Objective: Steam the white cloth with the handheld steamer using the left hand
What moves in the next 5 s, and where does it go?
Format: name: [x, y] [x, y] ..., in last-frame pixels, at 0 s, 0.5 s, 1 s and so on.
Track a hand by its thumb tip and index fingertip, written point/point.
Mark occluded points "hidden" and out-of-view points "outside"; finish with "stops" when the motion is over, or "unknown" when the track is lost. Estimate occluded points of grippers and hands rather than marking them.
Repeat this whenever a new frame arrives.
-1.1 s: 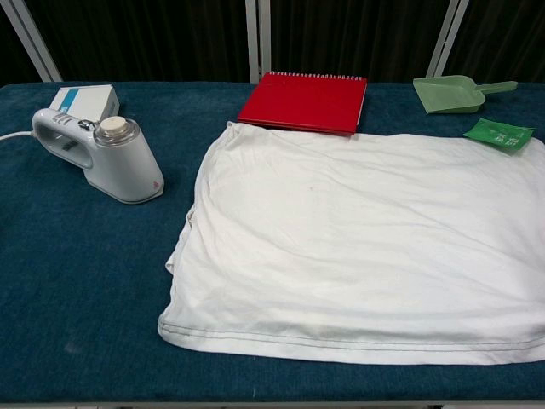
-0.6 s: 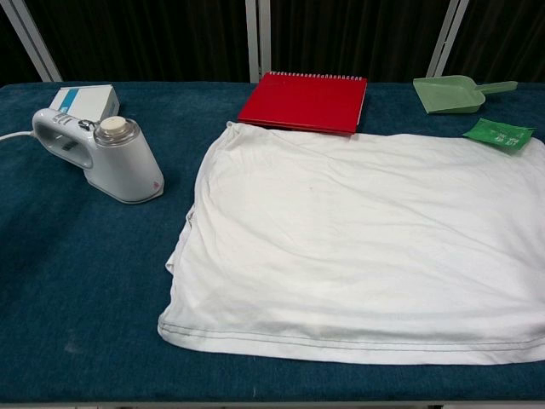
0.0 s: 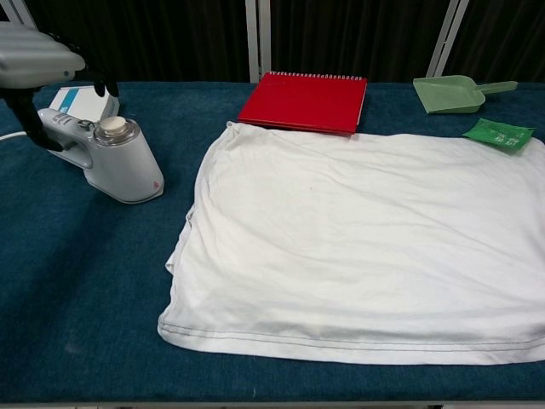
white handheld steamer: [106, 157] [106, 157] [106, 157] [104, 158] [100, 160] [127, 136] [219, 163] [264, 197] [240, 168] [263, 176] [306, 199]
left robot hand: [60, 149]/[101, 95] [65, 163]/[93, 117] [66, 173]/[93, 124] [68, 176]/[89, 130] [71, 175]/[77, 137] [102, 159]/[98, 115] [194, 181]/[196, 135] [244, 211]/[255, 170] [224, 184]/[229, 146] [246, 192]/[253, 150] [284, 211]/[298, 170]

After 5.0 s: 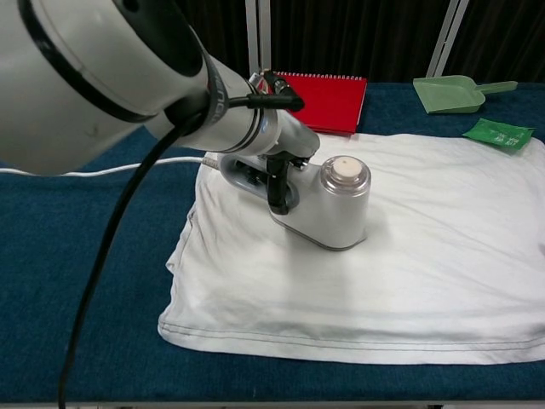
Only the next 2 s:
white handheld steamer: [306, 199] [206, 148] [143, 135] [89, 156] [95, 153]
left robot hand: [284, 211]/[298, 170] [196, 165]/[200, 127] [135, 157]/[129, 117] [77, 170]/[68, 135] [77, 158]/[95, 107]

